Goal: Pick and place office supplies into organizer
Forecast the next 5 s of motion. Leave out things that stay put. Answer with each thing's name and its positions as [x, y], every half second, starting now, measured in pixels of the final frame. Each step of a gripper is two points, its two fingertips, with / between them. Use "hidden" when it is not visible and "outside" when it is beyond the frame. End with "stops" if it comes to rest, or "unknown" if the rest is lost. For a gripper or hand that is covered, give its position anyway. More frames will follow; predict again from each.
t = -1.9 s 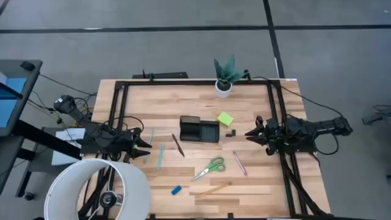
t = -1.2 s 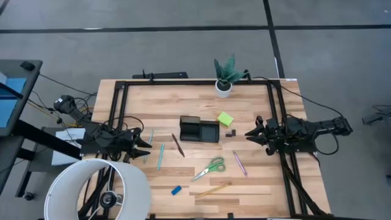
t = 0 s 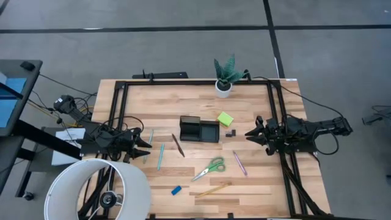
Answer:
robot's left gripper: [152, 148]/[150, 153] [152, 144]/[151, 150] [150, 128]/[150, 131] [148, 119]/[149, 122] [147, 114]/[149, 117] stops
robot's right gripper: [246, 138]/[245, 135] [246, 138]/[245, 135] [246, 134]/[245, 131] [252, 121]/[251, 119] [239, 126]/[240, 121] [234, 133]/[236, 125] [231, 134]/[232, 127] [227, 136]/[228, 129] [225, 136]/[226, 132] [224, 133]/[225, 133] [206, 123]/[206, 123]

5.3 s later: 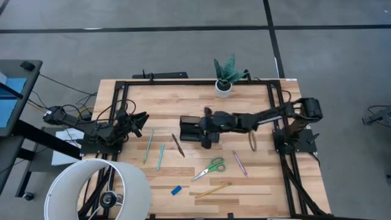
black binder clip: [255, 128] [255, 128] [255, 128] [255, 128] hidden hidden hidden hidden hidden [194, 133] hidden
robot's right gripper: [190, 129]/[190, 128] [185, 129]/[186, 126] [189, 124]/[189, 120] [242, 120]/[243, 116] [255, 132]/[259, 124] [255, 132]/[259, 125] [256, 133]/[260, 126] [256, 133]/[257, 128] [242, 134]/[244, 129] [200, 133]/[201, 127] [193, 130]/[195, 128]

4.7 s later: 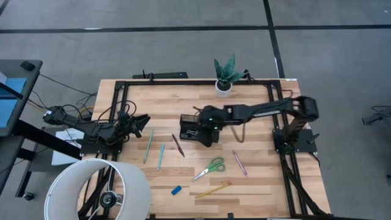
green sticky note pad: hidden hidden [227, 119] [227, 119] [227, 119] hidden hidden [208, 125] stops
robot's left gripper: [148, 115]/[150, 117] [149, 116]/[151, 118] [152, 122]/[153, 124] [152, 120]/[153, 123] [152, 120]/[153, 123] [152, 120]/[153, 123] [152, 120]/[153, 123] [152, 121]/[153, 123] [152, 121]/[153, 123] [153, 123]/[154, 125] [160, 127]/[161, 131]
robot's right gripper: [196, 135]/[198, 131] [190, 130]/[192, 128] [204, 131]/[205, 125] [231, 137]/[234, 130] [224, 124]/[227, 118] [224, 126]/[226, 121] [234, 123]/[234, 123] [214, 125]/[215, 125] [214, 130]/[214, 129] [210, 128]/[210, 122] [200, 122]/[201, 115]

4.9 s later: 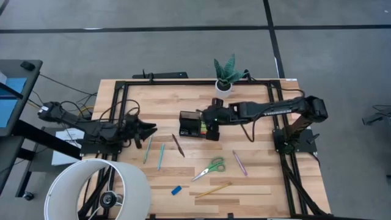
black desk organizer: [199, 125] [199, 125] [199, 125] [199, 125] [199, 125] [199, 125] [199, 125] [199, 125] [200, 120] [200, 115] [201, 112]
green sticky note pad: [208, 128] hidden hidden [208, 128] [208, 128] [208, 128] [208, 128] [208, 128] [208, 125] [208, 122] [208, 120]
blue eraser: [176, 190] [176, 190] [176, 190] [176, 190] [176, 190] [175, 189] [175, 189] [174, 163] [182, 129] hidden hidden
robot's left gripper: [157, 125]/[158, 129] [160, 119]/[163, 124] [155, 114]/[158, 118] [156, 117]/[159, 121] [157, 119]/[159, 124] [156, 119]/[159, 124] [156, 119]/[159, 124] [156, 119]/[159, 123] stops
robot's right gripper: [203, 123]/[204, 116] [194, 153]/[191, 148] [184, 165]/[180, 160] [181, 196]/[173, 188] [176, 199]/[170, 191] [175, 195]/[171, 190] [174, 194]/[173, 192] [170, 166]/[168, 163] [183, 127]/[183, 124] [188, 118]/[189, 113] [190, 120]/[191, 113]

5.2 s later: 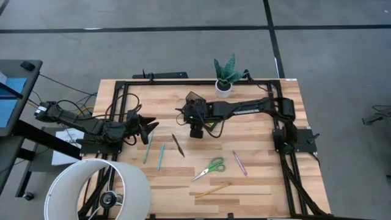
teal pencil: [148, 147] [148, 147] [148, 147] [148, 146] [149, 146] [149, 145] [156, 135] [167, 107] [167, 102] [182, 124] [179, 139]
robot's left gripper: [157, 119]/[159, 123] [150, 139]/[153, 141] [142, 164]/[145, 165] [140, 162]/[144, 164] [140, 161]/[144, 162] [139, 159]/[140, 159] [149, 148]/[149, 148] [159, 116]/[159, 116] [168, 100]/[168, 100] [189, 92]/[189, 92] [189, 117]/[189, 122]
robot's right gripper: [190, 123]/[191, 116] [190, 119]/[191, 112] [190, 120]/[191, 113] [192, 122]/[193, 116] [191, 121]/[191, 116] [191, 121]/[191, 116] [193, 120]/[194, 115] [212, 106]/[213, 100] [215, 105]/[217, 99] [218, 111]/[220, 106] [223, 113]/[225, 107]

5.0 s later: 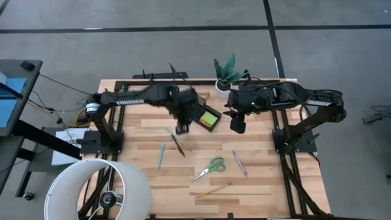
teal pencil: [178, 139] [179, 139] [179, 139] [179, 139] hidden hidden [185, 135] stops
robot's left gripper: [190, 120]/[190, 126] [182, 139]/[182, 143] [177, 132]/[175, 138] [176, 137]/[174, 142] [175, 139]/[174, 142] [182, 136]/[182, 136] [189, 102]/[189, 103] [186, 78]/[185, 79] [191, 86]/[190, 87] [190, 90]/[189, 91] [192, 90]/[191, 91]
robot's right gripper: [223, 113]/[225, 107] [224, 115]/[225, 109] [224, 115]/[225, 109] [223, 115]/[225, 109] [223, 115]/[225, 109] [224, 115]/[225, 109] [224, 119]/[225, 112] [225, 126]/[225, 120] stops

